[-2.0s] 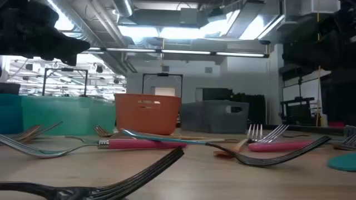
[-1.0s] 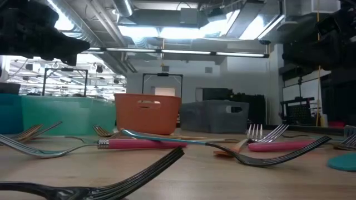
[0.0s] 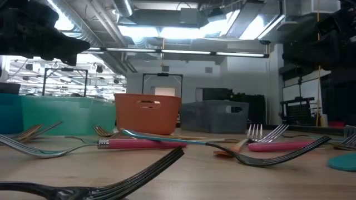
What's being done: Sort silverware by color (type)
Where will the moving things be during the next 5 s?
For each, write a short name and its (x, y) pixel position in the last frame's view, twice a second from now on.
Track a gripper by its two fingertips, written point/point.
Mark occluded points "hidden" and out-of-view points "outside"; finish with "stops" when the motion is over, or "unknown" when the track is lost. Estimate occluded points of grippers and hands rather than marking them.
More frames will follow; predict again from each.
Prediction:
robot's right gripper: (288, 55)/(283, 58) (287, 55)/(283, 58) (284, 50)/(277, 58) (286, 46)/(275, 59) (283, 25)/(276, 40) (281, 20)/(278, 33) (273, 36)/(275, 44) (282, 64)/(281, 67) (329, 80)/(309, 89) (355, 94)/(321, 104) outside/(332, 116)

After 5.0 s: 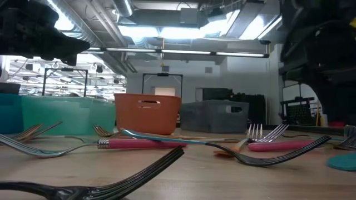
red-handled fork: (353, 138) (353, 138) (353, 138) (353, 138) (353, 138) (353, 138) (353, 138) (353, 138) (353, 136) (353, 133) (354, 130)
pink-handled fork: (305, 145) (305, 145) (305, 145) (305, 145) (305, 145) (305, 145) (305, 145) (305, 145) (308, 145) (313, 144) (318, 144)
robot's right gripper: outside/(332, 116) outside/(339, 125) outside/(337, 134) outside/(338, 137) outside/(338, 137) outside/(341, 138) outside/(342, 138) outside/(348, 140) outside/(354, 140) outside outside

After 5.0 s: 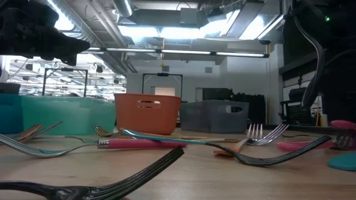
red-handled fork: (354, 130) (351, 111) (285, 63) (207, 40) (168, 57) (163, 79) (161, 90) (161, 93) hidden hidden hidden
pink-handled fork: (318, 144) (311, 146) stops
robot's right gripper: outside outside (295, 79)/(293, 80) (183, 25)/(183, 26) (156, 59)/(156, 60) (157, 89)/(157, 89) (157, 97)/(157, 98) stops

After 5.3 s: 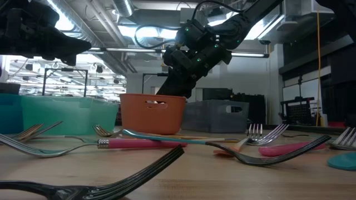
robot's right gripper: (157, 97)/(158, 99) (155, 94)/(157, 97) (163, 70)/(164, 74) (199, 37)/(199, 42) (243, 29)/(243, 33) (288, 68)/(288, 70) (304, 108)/(304, 108) (300, 122)/(301, 122) (302, 128)/(302, 128) stops

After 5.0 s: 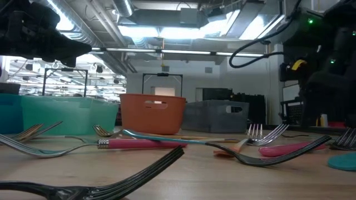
slim dark metal fork: (298, 136) (298, 136) (298, 136) (298, 136) (298, 136) (300, 133) (298, 123) (259, 64) (239, 47) (230, 82) (225, 102)
robot's right gripper: (302, 126)/(301, 126) (299, 126)/(298, 124) (305, 139)/(304, 137) (307, 141)/(306, 139) (308, 141)/(307, 140) (305, 140)/(305, 140) (293, 123)/(293, 123) (245, 59)/(245, 59) (222, 38)/(222, 38) (209, 75)/(209, 75) (209, 105)/(209, 105)

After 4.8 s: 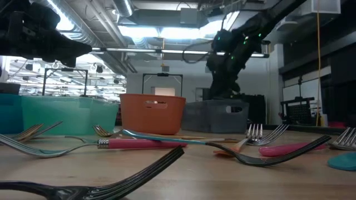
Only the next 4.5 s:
robot's left gripper: (92, 49)/(92, 49) (92, 49)/(92, 49) (92, 49)/(92, 49) (92, 49)/(92, 49) (92, 49)/(92, 49) (92, 49)/(92, 49) (92, 49)/(92, 49) (93, 39)/(93, 39) (95, 32)/(90, 25) (95, 27)/(89, 15)
robot's right gripper: (209, 96)/(209, 96) (209, 107)/(209, 107) (209, 107)/(209, 107) (210, 113)/(210, 113) (211, 121)/(211, 121) stops

